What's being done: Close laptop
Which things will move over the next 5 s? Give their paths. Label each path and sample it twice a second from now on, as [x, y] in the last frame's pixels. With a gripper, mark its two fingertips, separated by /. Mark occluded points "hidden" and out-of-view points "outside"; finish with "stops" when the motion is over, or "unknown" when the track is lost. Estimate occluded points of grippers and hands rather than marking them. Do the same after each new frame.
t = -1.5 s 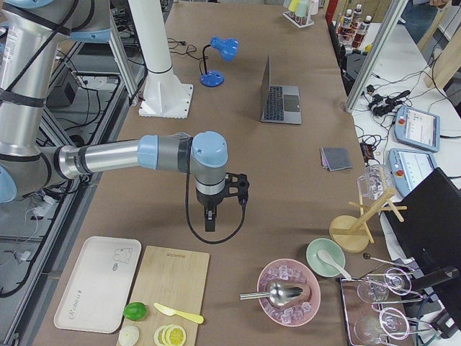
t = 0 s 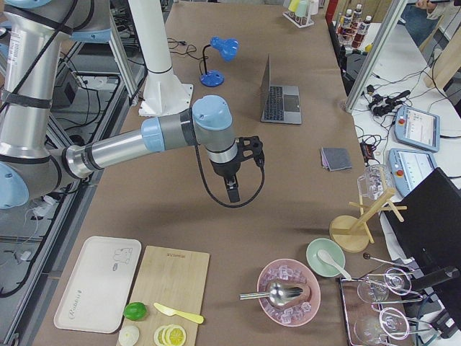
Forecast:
robot's left gripper: outside outside outside outside [270, 11]/[269, 14] [265, 33]/[264, 37] [260, 49]/[260, 50] [259, 57]/[259, 57] [257, 61]/[257, 61] [259, 64]/[259, 64] [264, 66]/[264, 66]
robot's right gripper: [231, 177]/[236, 200] [233, 172]/[238, 195] [241, 152]/[244, 176] [254, 126]/[253, 148] [260, 105]/[257, 121] [252, 91]/[249, 100] [246, 90]/[246, 90] [249, 86]/[249, 86] [256, 87]/[256, 87] [260, 88]/[260, 88] [264, 89]/[264, 89]

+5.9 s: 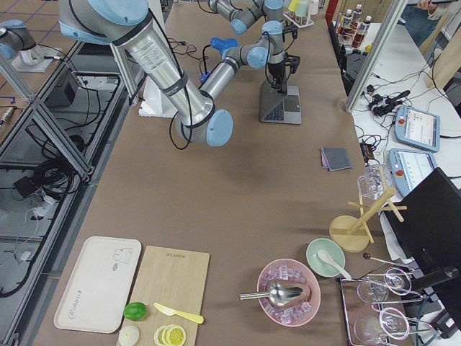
robot's left gripper: [279, 66]/[279, 66] [290, 71]/[290, 71] [295, 75]/[295, 75] [297, 80]/[297, 80] [294, 84]/[294, 84] [292, 86]/[292, 86] [292, 86]/[292, 86] [292, 79]/[292, 80] [281, 48]/[280, 55] [277, 13]/[274, 21] outside/[264, 1]
robot's right gripper: [280, 93]/[280, 93] [290, 97]/[290, 97] [295, 100]/[295, 100] [298, 104]/[298, 104] [300, 109]/[300, 109] [298, 111]/[298, 111] [298, 110]/[298, 110] [299, 104]/[299, 105] [290, 103]/[288, 114] [272, 129]/[272, 147] [242, 185]/[243, 208]

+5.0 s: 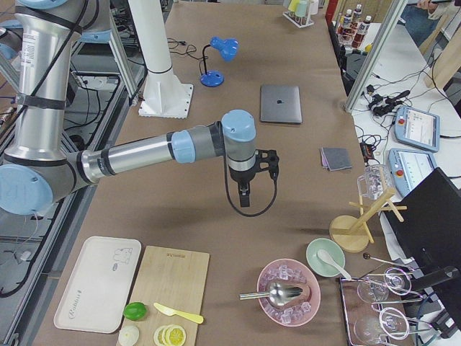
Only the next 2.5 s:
robot's left gripper: outside/[265, 1] outside/[255, 0] outside stops
robot's right gripper: [245, 181]/[246, 203] [218, 211]/[215, 236] [215, 215]/[211, 240] stops

